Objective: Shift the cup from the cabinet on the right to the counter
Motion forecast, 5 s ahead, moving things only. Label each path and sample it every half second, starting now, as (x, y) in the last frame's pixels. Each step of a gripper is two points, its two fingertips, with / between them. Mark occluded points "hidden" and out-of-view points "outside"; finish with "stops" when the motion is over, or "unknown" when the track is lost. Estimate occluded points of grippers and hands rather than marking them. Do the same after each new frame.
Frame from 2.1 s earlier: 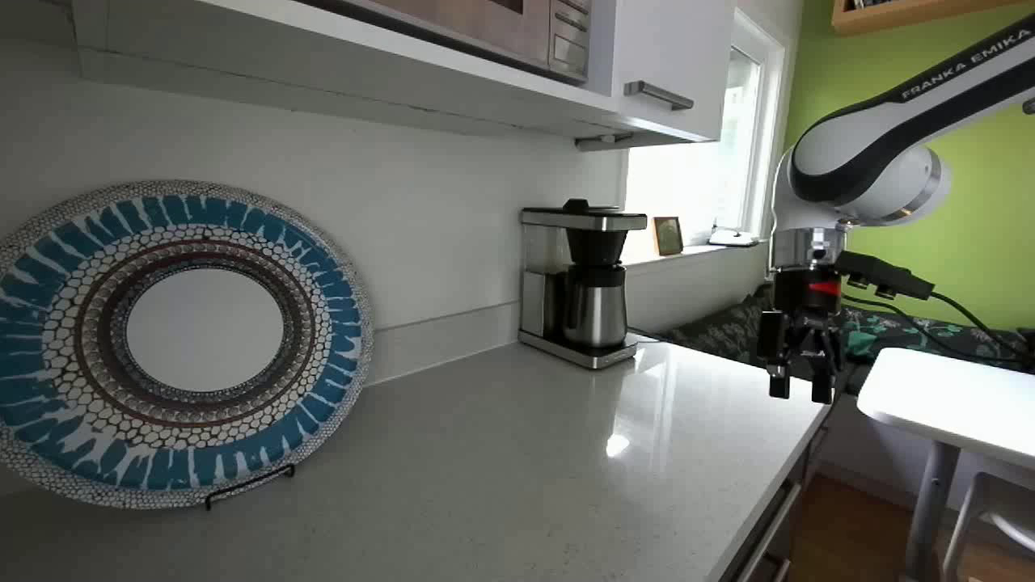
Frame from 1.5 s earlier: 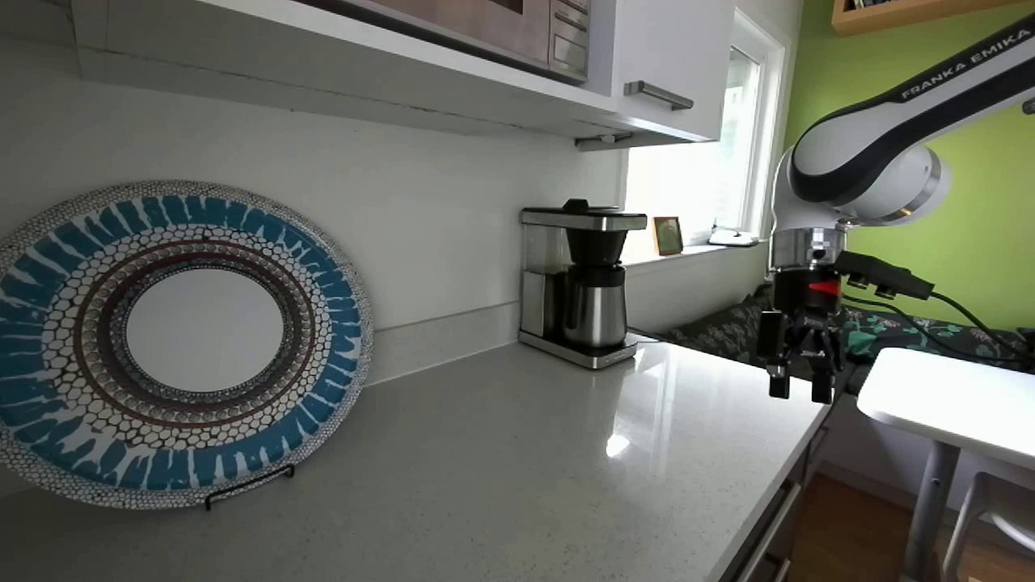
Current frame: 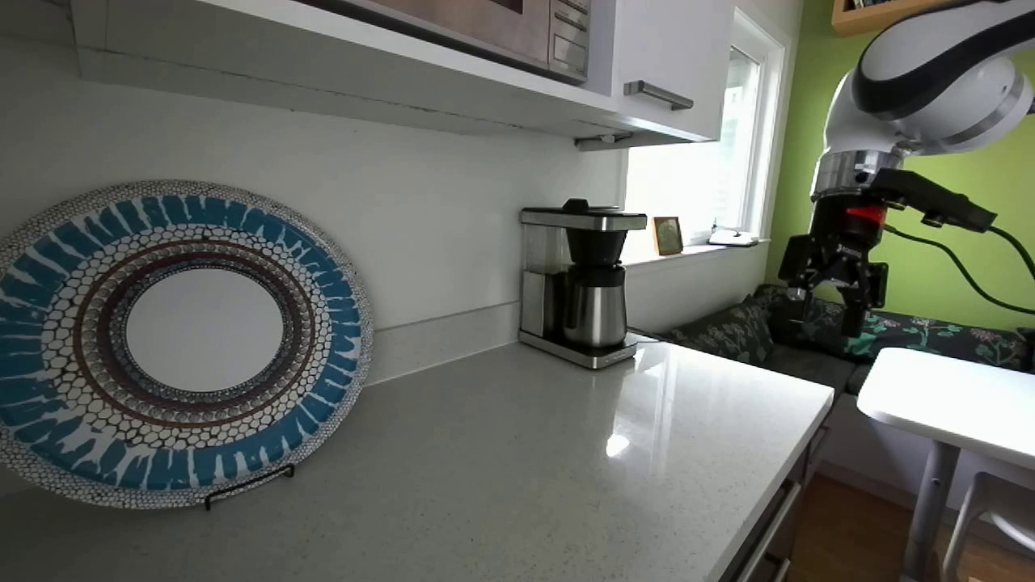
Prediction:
gripper: (848, 338)/(800, 324) (861, 309)/(806, 290) (863, 301)/(808, 282) (816, 226)/(771, 196) (803, 198)/(760, 164) (803, 193)/(761, 158) (806, 144)/(768, 100) (782, 121)/(748, 73) (754, 114)/(720, 69) (725, 109)/(691, 66) (711, 118)/(674, 79)

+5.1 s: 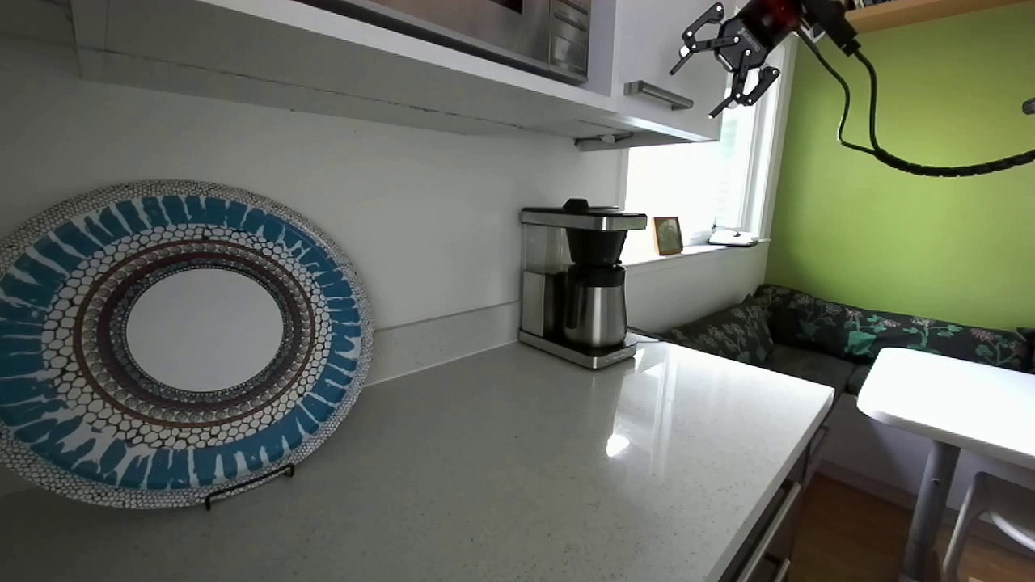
white cabinet door: (673, 63) (673, 63) (673, 63) (674, 63) (680, 63) (697, 62) (714, 62) (756, 61) (801, 60) (821, 60) (826, 60)
gripper: (710, 118)/(673, 79) (695, 121)/(656, 85) (687, 126)/(647, 92) (680, 127)/(644, 98) (667, 110)/(652, 98) (680, 109)/(667, 97) (728, 106)/(715, 94) (792, 109)/(780, 98) (842, 117)/(832, 108) (851, 117)/(843, 108) (859, 121)/(848, 108)

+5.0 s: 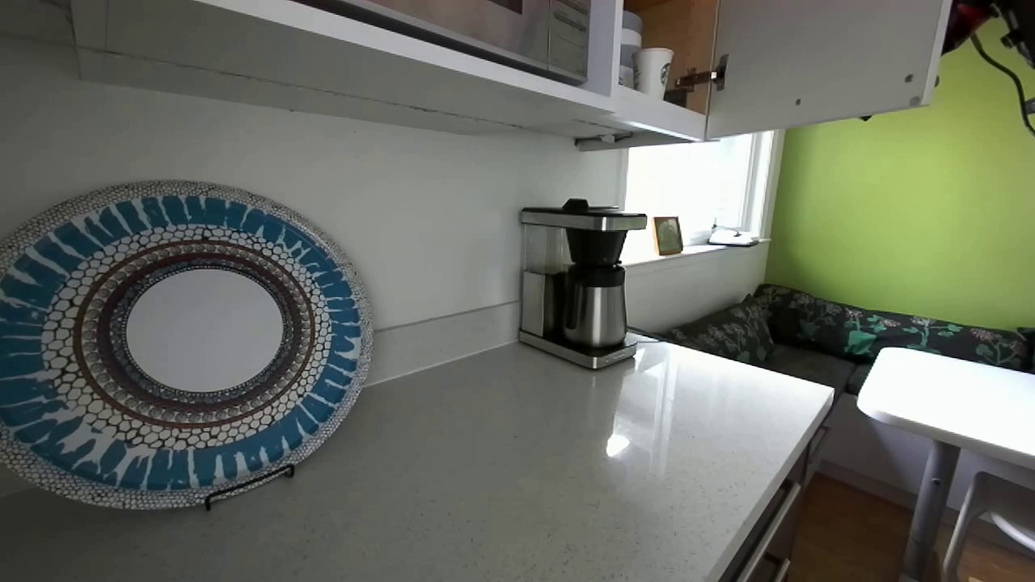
gripper: (859, 121)/(848, 108) (879, 114)/(856, 88) (909, 83)/(884, 58) (977, 48)/(949, 27) outside outside outside outside outside outside outside

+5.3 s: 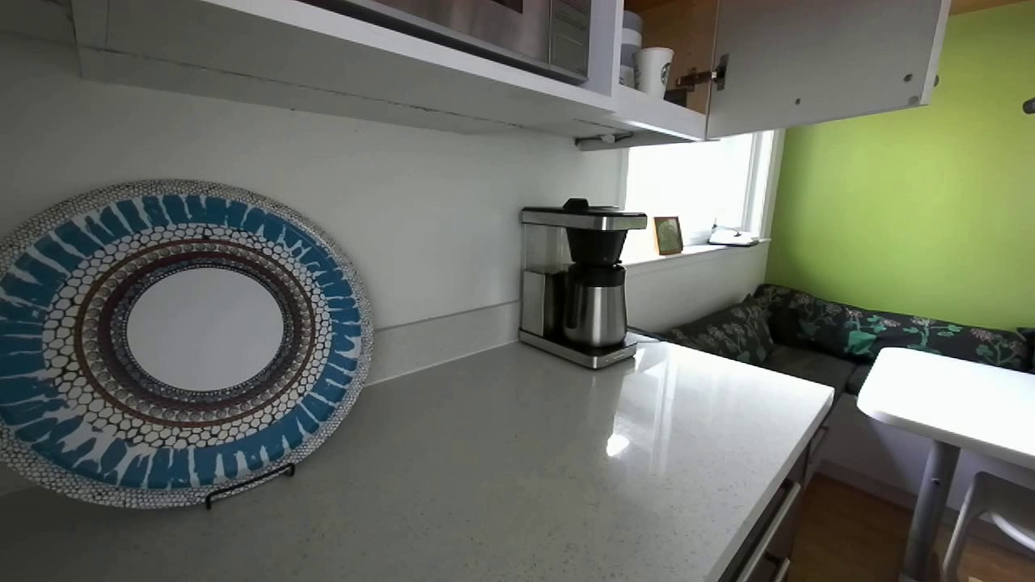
gripper: outside outside outside outside outside outside (755, 11)/(699, 2) (736, 27)/(685, 17) (721, 43)/(673, 33) (712, 48)/(665, 38) (700, 59)/(656, 48)

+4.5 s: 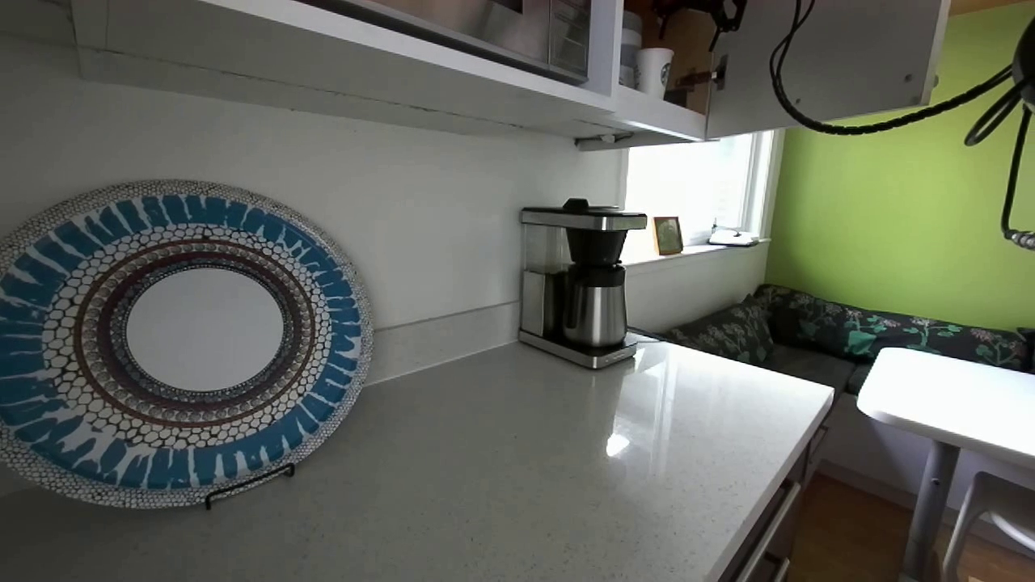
white paper cup: (653, 76) (653, 76) (653, 76) (657, 74) (664, 67) (675, 48) (696, 22) (713, 11) (725, 12) (725, 20) (726, 32)
gripper: (710, 48)/(664, 38) (700, 59)/(655, 49) (691, 65)/(659, 57) (682, 69)/(676, 68) (685, 64)/(683, 64) (697, 43)/(696, 43) (721, 15)/(719, 14) outside (755, 5)/(753, 5) (759, 6)/(757, 5) (751, 28)/(749, 27)

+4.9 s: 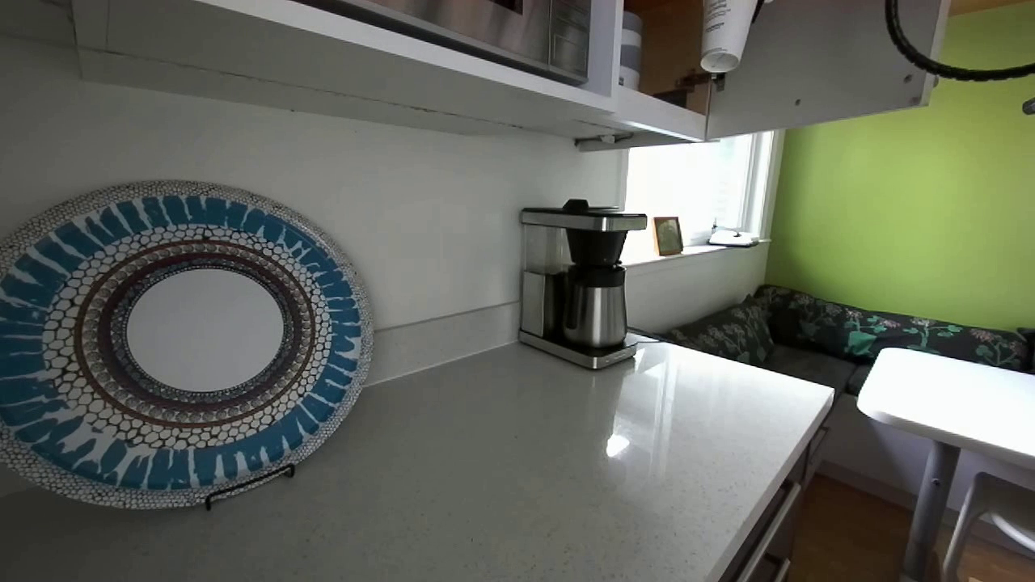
white paper cup: (726, 27) (726, 62) (729, 78) (707, 123) (685, 170) (670, 231) (671, 276) (673, 320) (675, 347) (663, 359) (645, 368)
gripper: (751, 23)/(749, 23) (750, 61)/(747, 61) (752, 75)/(750, 75) (736, 104)/(734, 104) (702, 160)/(700, 160) (685, 222)/(684, 223) (686, 273)/(684, 273) (690, 308)/(688, 308) (695, 336)/(693, 336) (680, 344)/(678, 344) (655, 353)/(653, 353)

